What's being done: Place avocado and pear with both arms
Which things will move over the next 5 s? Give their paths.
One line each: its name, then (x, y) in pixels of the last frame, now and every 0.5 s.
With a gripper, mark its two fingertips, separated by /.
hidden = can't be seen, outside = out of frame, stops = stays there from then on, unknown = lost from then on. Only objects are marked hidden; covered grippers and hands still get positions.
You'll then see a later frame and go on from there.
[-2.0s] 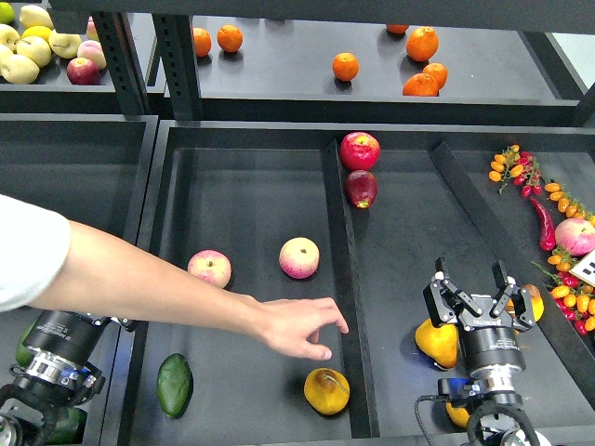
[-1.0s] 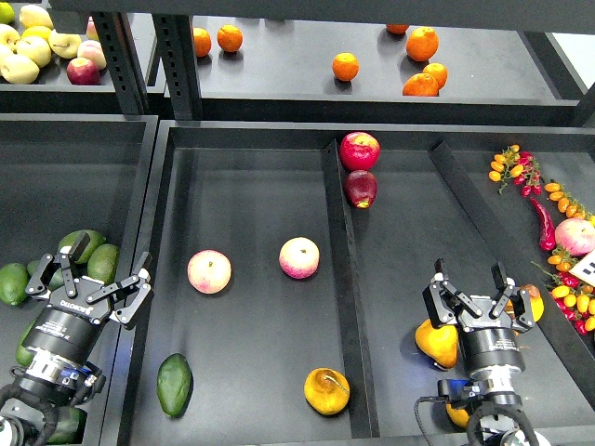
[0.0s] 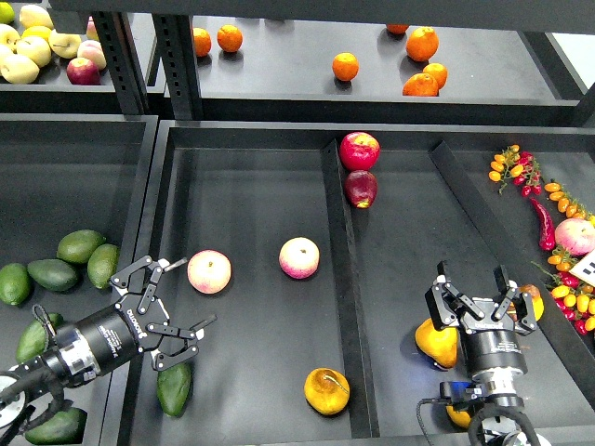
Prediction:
robot's left gripper: (193, 272)/(216, 326) (184, 288)/(165, 339) (188, 325)/(147, 361) (203, 343)/(152, 358) (206, 362)/(155, 368) (194, 356)/(143, 358) (193, 367)/(142, 369) (188, 376)/(137, 380) (189, 377)/(140, 381) (186, 383)/(158, 386) (188, 386)/(170, 388)
robot's right gripper: (495, 275)/(444, 269) (493, 263)/(442, 257) (503, 203)/(452, 196) (502, 163)/(452, 155) (515, 141)/(465, 129) (515, 142)/(465, 131) (514, 143)/(464, 132) (513, 145)/(464, 133) stops

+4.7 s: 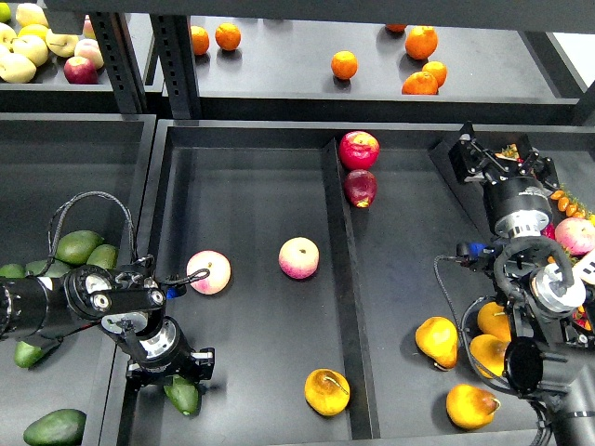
green avocado: (180, 389) (188, 385) (195, 384) (198, 386) (196, 386) (194, 386) (191, 387) (189, 389) (191, 391) (196, 385) (203, 329)
robot's left gripper: (188, 387)/(167, 390) (191, 384)/(173, 387) (209, 369)/(194, 371) (226, 359)/(187, 365) (224, 351)/(175, 356) (210, 357)/(160, 361) (195, 377)/(145, 383) (196, 383)/(149, 390) (197, 391)/(169, 395) (204, 383)/(182, 387) (202, 298)/(181, 305)
robot's right gripper: (515, 147)/(465, 135) (514, 149)/(465, 137) (514, 152)/(465, 140) (513, 156)/(464, 145) (511, 157)/(462, 146) (512, 158)/(463, 147) (512, 161)/(463, 149) (512, 161)/(463, 150) (512, 163)/(463, 151) (512, 167)/(463, 155) (510, 168)/(461, 157)

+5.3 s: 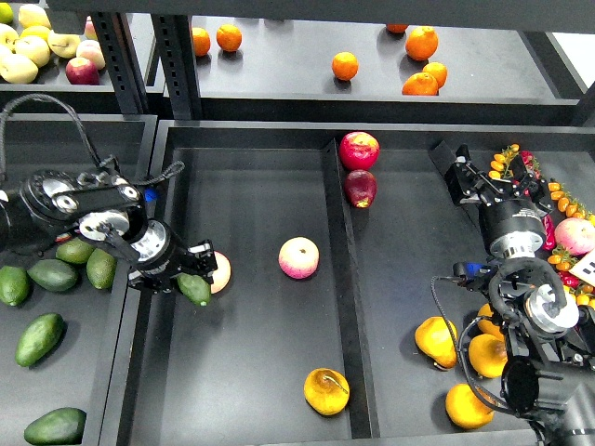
green avocado: (192, 285) (54, 271) (60, 291) (70, 312) (81, 333) (82, 335) (84, 332) (84, 332) (84, 332) (84, 332) hidden
robot's left gripper: (155, 252)/(134, 261) (56, 267)/(34, 281) (67, 303)/(42, 317) (74, 320)/(38, 341) (83, 314)/(38, 342) (80, 220)/(51, 263) (97, 173)/(105, 227) (130, 236)/(164, 279) (140, 248)/(187, 280) (114, 252)/(164, 282) (115, 254)/(165, 284)
robot's right gripper: (510, 168)/(461, 157) (510, 168)/(462, 157) (511, 173)/(462, 162) (511, 172)/(462, 161) (510, 173)/(461, 162) (485, 189)/(437, 181) (429, 187)/(383, 196) (447, 222)/(409, 255) (444, 267)/(424, 314) (372, 307)/(367, 359) (352, 337)/(352, 390)

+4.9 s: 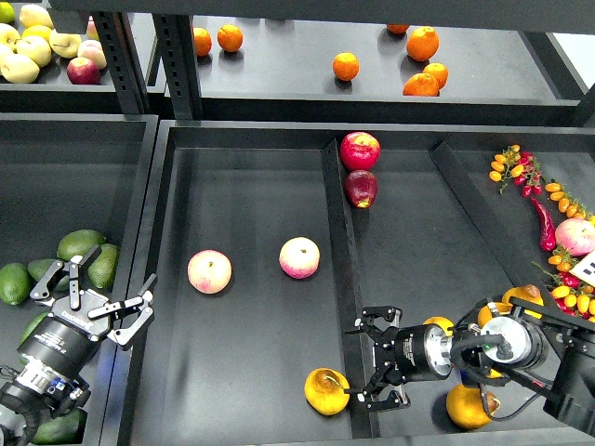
yellow pear: (327, 391) (327, 391) (327, 391) (327, 391) (327, 390) (328, 386) (325, 358) (328, 329) (404, 308) (412, 359) (413, 378)
robot's left gripper: (113, 253)/(163, 283) (116, 257)/(165, 287) (117, 259)/(166, 288) (116, 260)/(166, 289) (116, 260)/(166, 290) stops
robot's right gripper: (355, 333)/(353, 386) (339, 345)/(338, 397) (335, 350)/(334, 401) (330, 359)/(331, 406) (327, 368)/(327, 403) (327, 368)/(327, 390) (321, 348)/(320, 369) (338, 300)/(335, 321) (403, 296)/(400, 317) (411, 355)/(408, 378) (419, 358)/(416, 386)

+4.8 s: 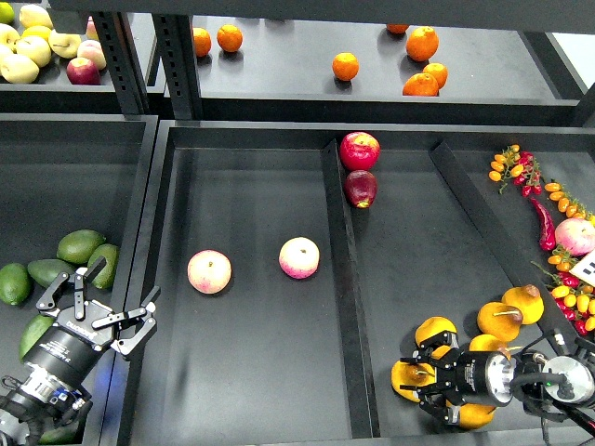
robot's left gripper: (117, 265)/(166, 294) (117, 265)/(166, 294) (116, 265)/(165, 294) (116, 270)/(164, 299) (115, 281)/(163, 310) (113, 281)/(162, 308) (121, 232)/(171, 262) (119, 236)/(168, 266) (124, 261)/(172, 291) (123, 225)/(177, 255) (131, 228)/(184, 258)
robot's right gripper: (417, 359)/(415, 384) (423, 349)/(419, 395) (413, 304)/(399, 351) (427, 197)/(392, 233) (433, 154)/(388, 169) (438, 169)/(392, 186) (379, 236)/(337, 260) (394, 293)/(350, 316) (403, 311)/(358, 330) (442, 258)/(393, 271) (438, 231)/(392, 241)

